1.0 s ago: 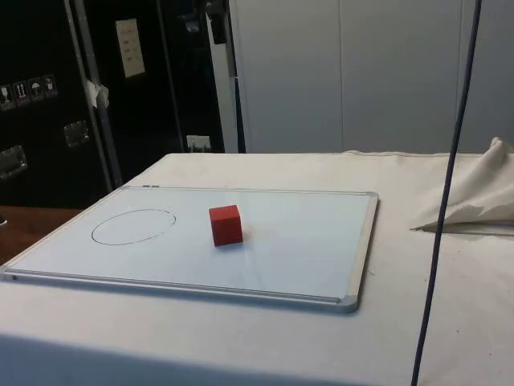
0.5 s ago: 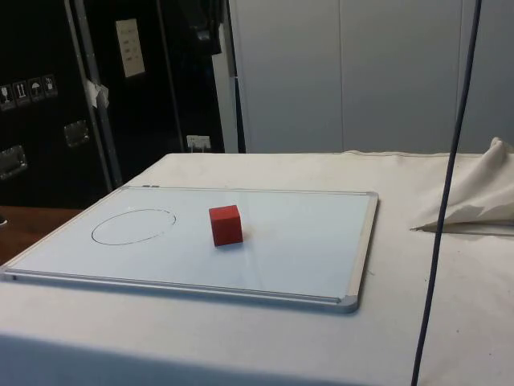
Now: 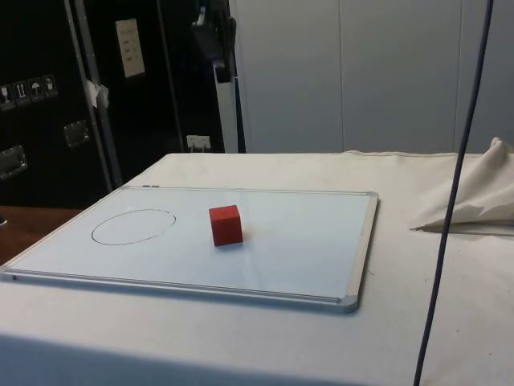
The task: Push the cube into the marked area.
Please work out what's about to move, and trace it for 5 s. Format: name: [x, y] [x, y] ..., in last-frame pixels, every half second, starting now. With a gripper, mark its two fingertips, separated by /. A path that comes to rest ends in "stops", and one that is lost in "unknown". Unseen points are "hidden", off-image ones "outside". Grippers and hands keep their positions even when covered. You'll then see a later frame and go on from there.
red cube: [226, 225] [226, 225] [226, 225] [226, 225] [226, 225] [226, 225] [222, 226] [218, 227] [201, 228] [180, 229] [163, 230]
robot gripper: [223, 81]/[225, 80] [241, 110]/[243, 108] [248, 136]/[250, 133] [250, 163]/[252, 160] [250, 188]/[252, 185] [250, 212]/[251, 210] [245, 221]/[247, 219] [239, 227]/[241, 224] [219, 231]/[221, 228] [196, 235]/[198, 232] [176, 237]/[179, 234]

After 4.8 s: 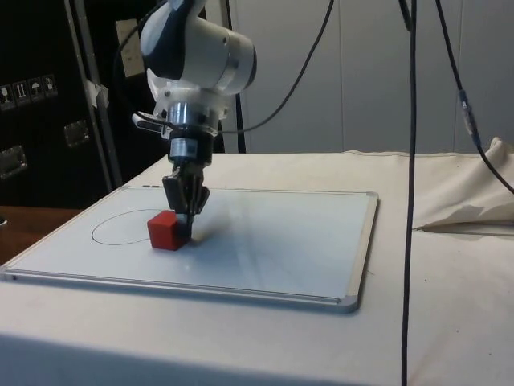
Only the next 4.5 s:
red cube: [168, 230] [155, 230] [142, 229] [131, 229] [125, 226] [121, 222] [117, 220] stops
robot gripper: [182, 237]/[185, 235] [167, 236]/[170, 234] [152, 236]/[155, 233] [141, 239]/[144, 237] [135, 238]/[138, 236] [132, 234]/[135, 232] [124, 222]/[127, 220] [123, 209]/[126, 207] [125, 198]/[128, 197] [129, 190]/[131, 188]

